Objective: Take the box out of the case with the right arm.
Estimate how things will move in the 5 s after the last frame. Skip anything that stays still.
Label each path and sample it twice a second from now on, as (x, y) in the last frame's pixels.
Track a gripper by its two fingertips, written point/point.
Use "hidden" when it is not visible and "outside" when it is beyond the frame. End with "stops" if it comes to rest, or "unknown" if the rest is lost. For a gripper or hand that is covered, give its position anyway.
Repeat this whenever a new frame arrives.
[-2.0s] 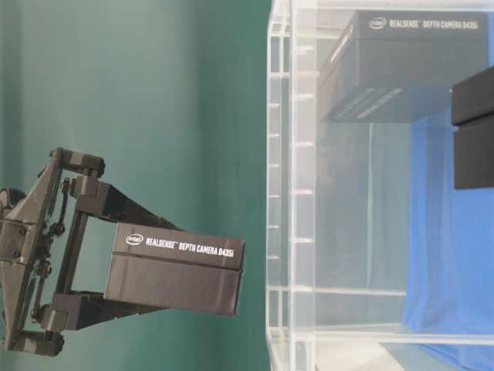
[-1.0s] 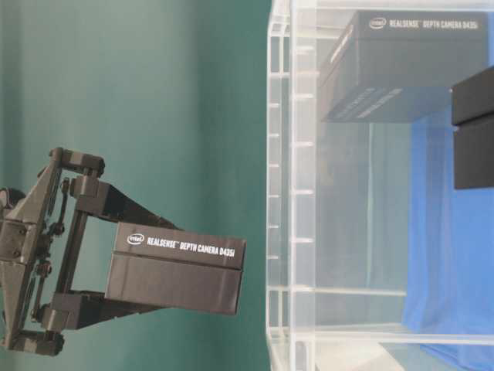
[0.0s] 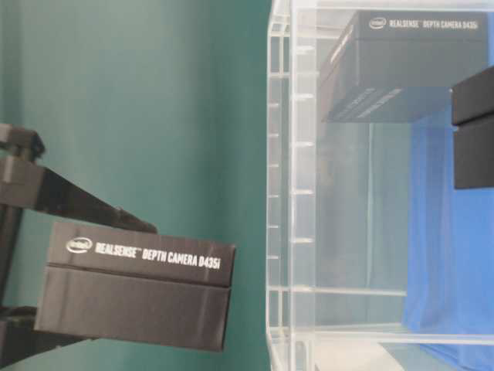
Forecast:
black RealSense camera box: (144, 278) (107, 295) (112, 304) (260, 320) (455, 338) (477, 332) (479, 330) stops
robot's right gripper: (125, 318)/(142, 233) (79, 344)/(109, 222) (79, 336)/(108, 211) (175, 360)/(194, 225) outside/(421, 271) outside outside outside outside/(299, 208) (267, 282)/(269, 112) (234, 13)/outside

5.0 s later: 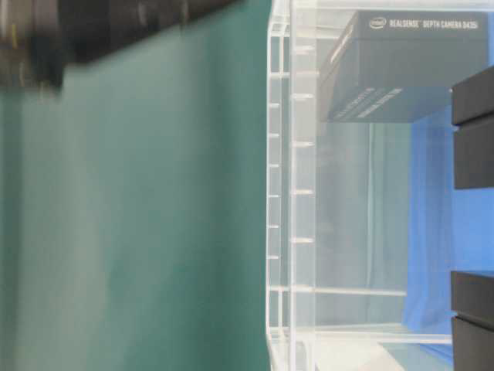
robot's right gripper: (234, 9)/outside outside outside outside outside (210, 54)/outside (220, 131)/(227, 41) (222, 130)/(228, 40) stops

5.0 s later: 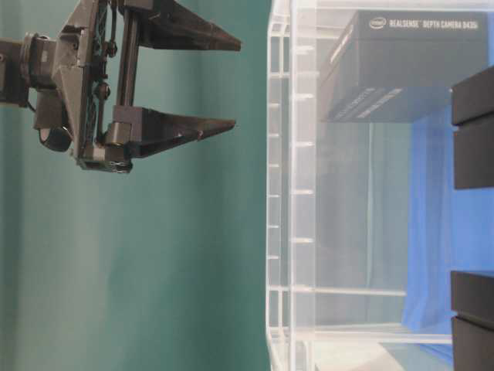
black RealSense camera box: (399, 68) (399, 68) (399, 68) (399, 68) (399, 68) (399, 68) (385, 68) (352, 67) (319, 66) (277, 65) (230, 63)
robot's right gripper: (224, 128)/(229, 39) (228, 126)/(233, 36) (237, 121)/(240, 31) (278, 121)/(282, 32) (321, 127)/(326, 39) (358, 121)/(359, 32) (359, 109)/(361, 45) (357, 111)/(360, 46) (320, 114)/(322, 49) (215, 103)/(216, 39) (149, 102)/(150, 37)

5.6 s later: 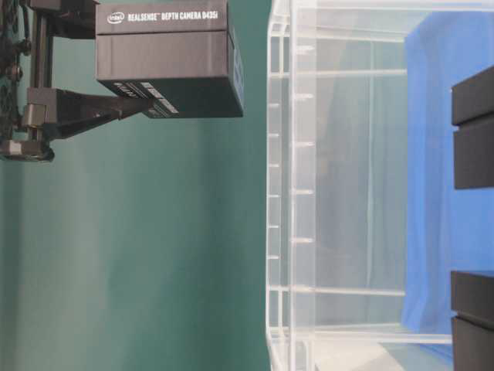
black RealSense camera box: (174, 62) (173, 62) (173, 62) (173, 61) (172, 60) (171, 56) (168, 42) (160, 25) (151, 11) (173, 2) (266, 4)
robot's right gripper: (143, 101)/(144, 36) (143, 101)/(144, 36) (143, 101)/(144, 36) (143, 100)/(144, 36) (143, 100)/(143, 36) (143, 95)/(142, 30) (140, 91)/(138, 24) (127, 72)/outside (100, 21)/outside outside outside

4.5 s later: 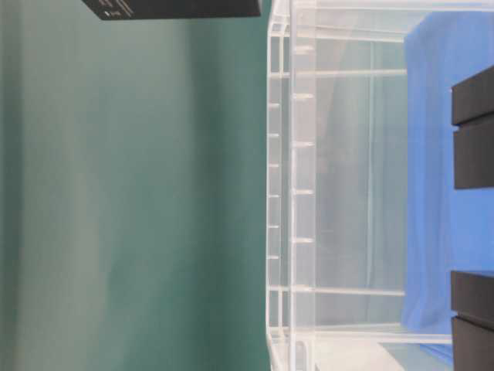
black RealSense camera box: (170, 2) (266, 4) hidden hidden hidden hidden hidden hidden hidden hidden hidden

